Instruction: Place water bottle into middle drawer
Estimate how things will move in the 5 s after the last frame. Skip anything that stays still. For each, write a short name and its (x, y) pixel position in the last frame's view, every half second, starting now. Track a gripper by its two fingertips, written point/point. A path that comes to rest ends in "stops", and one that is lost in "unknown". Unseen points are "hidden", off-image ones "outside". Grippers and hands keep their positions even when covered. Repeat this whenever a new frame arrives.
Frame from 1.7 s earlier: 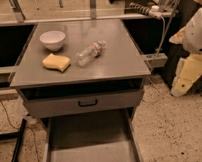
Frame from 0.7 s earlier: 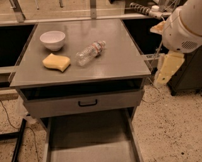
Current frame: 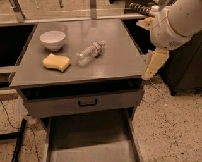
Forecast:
robot gripper with yellow fingers: (136, 23)/(145, 78) (131, 20)/(142, 72) (123, 18)/(138, 66) (114, 17)/(133, 60) (104, 16)/(127, 55) (90, 13)/(114, 52) (88, 18)/(110, 56) (89, 26)/(110, 62) (87, 24)/(109, 60) (84, 23)/(107, 59) (79, 28)/(104, 62)

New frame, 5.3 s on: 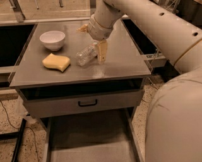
clear plastic water bottle: (90, 53) (90, 53) (90, 53) (90, 53) (90, 53) (90, 53) (90, 53) (91, 52) (93, 51) (97, 56) (98, 66)
robot gripper with yellow fingers: (77, 30)/(101, 64) (77, 32)/(102, 64) (78, 34)/(101, 65) (78, 39)/(98, 66) (80, 43)/(95, 64) (81, 47)/(91, 61) (82, 48)/(89, 59) (83, 47)/(90, 59) (86, 45)/(93, 59) (90, 48)/(96, 64) (91, 57)/(96, 75)

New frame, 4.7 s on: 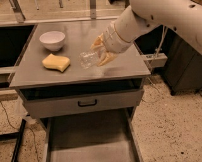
clear plastic water bottle: (98, 57) (98, 71) (97, 80) (94, 89) (91, 103) (98, 120) (105, 127) (110, 128) (109, 130) (108, 133) (107, 135)
robot gripper with yellow fingers: (91, 49)/(97, 65) (91, 61)/(96, 80) (90, 71)/(93, 90) (88, 80)/(91, 99) (86, 96)/(88, 113) (92, 114)/(94, 129) (100, 120)/(101, 134) (106, 120)/(106, 134) (106, 123)/(106, 137) (105, 126)/(106, 140) (104, 128)/(104, 142)

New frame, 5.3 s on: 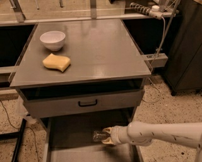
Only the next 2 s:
clear plastic water bottle: (106, 136) (105, 136) (104, 137) (103, 138) (102, 139)
robot gripper with yellow fingers: (103, 130)/(102, 142) (102, 130)/(101, 142) (102, 128)/(101, 144) (103, 125)/(102, 148) (104, 121)/(103, 151)

